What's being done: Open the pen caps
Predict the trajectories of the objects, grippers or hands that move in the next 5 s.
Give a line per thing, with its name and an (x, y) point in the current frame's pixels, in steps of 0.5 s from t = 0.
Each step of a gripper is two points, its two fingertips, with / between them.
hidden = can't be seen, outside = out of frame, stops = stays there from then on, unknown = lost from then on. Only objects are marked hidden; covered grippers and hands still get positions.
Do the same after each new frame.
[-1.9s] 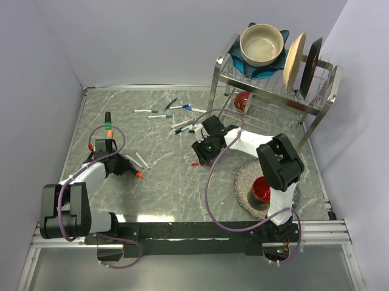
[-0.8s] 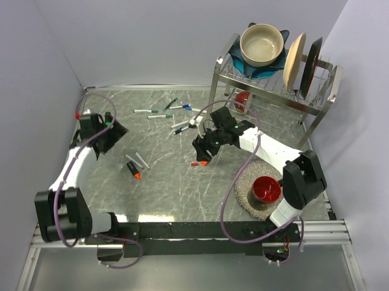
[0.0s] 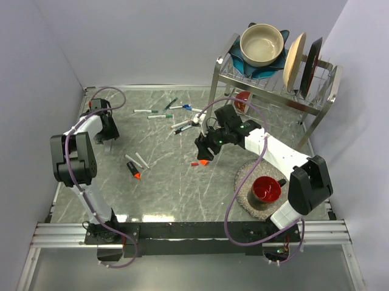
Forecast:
translucent grey highlighter body: (109, 143) (111, 143) (112, 144) (122, 143) (153, 148) (177, 165) (183, 175) (186, 182) (187, 185) (186, 184) (184, 172)
pale orange highlighter cap: hidden hidden hidden hidden (154, 135) (182, 153) (191, 164) hidden hidden hidden hidden
robot's left gripper: (103, 143)/(114, 139) (106, 146)/(115, 143) (110, 145)/(114, 144) (117, 141)/(121, 140) (158, 152)/(161, 151) (178, 169)/(181, 168) (182, 178)/(185, 177) (186, 186)/(188, 186) (188, 188)/(190, 188) (188, 187)/(190, 187) (175, 158)/(184, 159)
robot's right gripper: (198, 158)/(202, 148) (198, 158)/(203, 148) (199, 156)/(204, 146) (200, 158)/(203, 147) (203, 169)/(202, 156) (209, 176)/(205, 162) (214, 176)/(208, 160) (209, 176)/(200, 161) (202, 182)/(194, 172) (199, 181)/(198, 179) (196, 175)/(195, 172)

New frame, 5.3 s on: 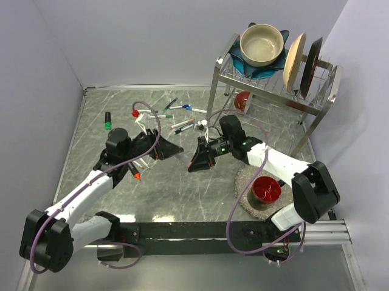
translucent grey highlighter body: (182, 156) (179, 150) (177, 144) (166, 137) (136, 129) (133, 154) (132, 158) (132, 161) (134, 163) stops
pale orange highlighter cap: (190, 164) (187, 159) (184, 153) (183, 150) (190, 152) hidden hidden hidden hidden (206, 162) (206, 162)
robot's left gripper: (175, 147)/(183, 149) (178, 135)/(183, 138) (181, 135)/(182, 135) (152, 118)/(152, 118) (129, 120)/(130, 119) (128, 148)/(129, 147) (128, 153)/(129, 151) (128, 153)/(130, 152) (128, 158)/(129, 156) (126, 161)/(131, 156) (106, 136)/(118, 125)
robot's right gripper: (188, 170)/(188, 168) (180, 159)/(180, 159) (182, 155)/(181, 155) (183, 159)/(183, 158) (188, 153)/(190, 152) (203, 160)/(205, 158) (203, 159)/(205, 158) (202, 161)/(207, 158) (202, 161)/(210, 155) (201, 159)/(210, 152) (200, 158)/(205, 149)

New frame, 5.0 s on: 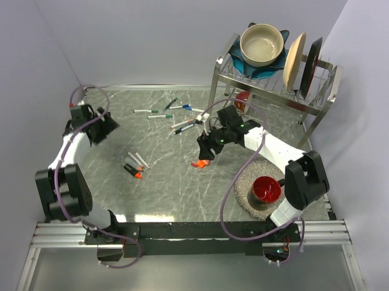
black highlighter with green tip: (108, 119) (108, 119) (107, 119) (107, 119) (110, 120) (134, 116) (170, 127) (177, 132) (182, 136) (181, 141) (181, 141)
green highlighter cap: hidden (108, 126) (107, 126) (107, 126) (111, 128) (136, 125) (173, 138) (181, 142) hidden hidden (189, 148)
robot's left gripper: (106, 137)/(119, 126) (98, 118)/(108, 113) (102, 124)/(112, 120) (103, 124)/(111, 122) (112, 125)/(113, 124) (139, 120)/(140, 118) (170, 130)/(172, 129) (177, 137)/(179, 135) (183, 140)/(186, 138) (176, 138)/(184, 130) (179, 137)/(185, 132)
robot's right gripper: (200, 158)/(205, 149) (199, 159)/(203, 149) (199, 160)/(203, 150) (199, 160)/(203, 150) (199, 160)/(202, 150) (195, 160)/(198, 151) (182, 159)/(188, 153) (179, 151)/(187, 147) (184, 147)/(185, 146) (182, 151)/(184, 150) (186, 151)/(187, 150)

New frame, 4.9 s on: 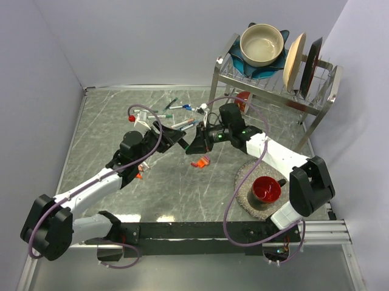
black highlighter with green tip: (181, 141) (182, 140) (180, 141) (164, 139) (129, 136) (118, 150) (120, 154) stops
green highlighter cap: (188, 149) (189, 147) (187, 148) (173, 144) hidden hidden hidden hidden hidden hidden hidden
robot's left gripper: (179, 137)/(185, 132) (181, 139)/(187, 134) (181, 139)/(185, 136) (164, 135)/(165, 132) (120, 132)/(121, 128) (117, 151)/(119, 147) (121, 156)/(123, 152) (118, 158)/(123, 149) (111, 146)/(121, 133) (114, 143)/(125, 132) (115, 141)/(126, 131)
robot's right gripper: (186, 152)/(186, 151) (187, 150)/(188, 148) (184, 151)/(185, 150) (173, 146)/(174, 144) (181, 157)/(182, 155) (188, 161)/(189, 160) (189, 161)/(190, 160) (190, 159)/(192, 158) (198, 159)/(200, 157) (193, 157)/(195, 155) (194, 160)/(197, 155)

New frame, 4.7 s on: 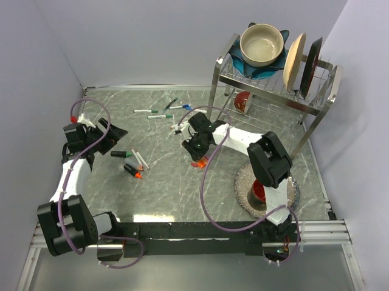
robot's left gripper: (116, 142)/(126, 132) (112, 139)/(124, 129) (112, 140)/(124, 130) (128, 141)/(143, 136) (130, 139)/(146, 133) (164, 121)/(174, 121) (176, 126)/(181, 127) (174, 129)/(179, 131) (174, 130)/(179, 131) (175, 130)/(180, 132) (176, 134)/(180, 135)
robot's right gripper: (194, 159)/(196, 156) (194, 159)/(198, 154) (200, 152)/(202, 143) (206, 143)/(209, 134) (194, 138)/(196, 127) (202, 168)/(202, 157) (205, 166)/(204, 156) stops

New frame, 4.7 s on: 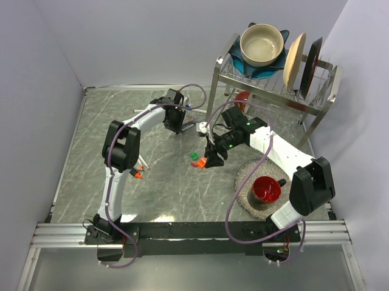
white pen with black cap: (185, 129) (183, 133) (182, 137) (178, 141) (170, 143) (173, 141) (177, 144) (179, 144) (177, 149) (178, 159) (176, 157)
robot's left gripper: (176, 131)/(180, 132) (177, 135)/(179, 136) (177, 140)/(179, 140) (175, 149)/(176, 149) (170, 155)/(172, 154) (174, 154)/(175, 154) (178, 155)/(179, 155) (179, 156)/(180, 156) (170, 150)/(179, 148) (171, 147)/(177, 145) (179, 148)/(179, 148)
robot's right gripper: (205, 167)/(205, 157) (205, 166)/(205, 157) (206, 166)/(205, 156) (194, 167)/(194, 159) (178, 157)/(183, 154) (173, 151)/(179, 151) (175, 150)/(179, 150) (176, 149)/(176, 149) (176, 156)/(176, 156) (177, 163)/(178, 163) (177, 162)/(177, 162)

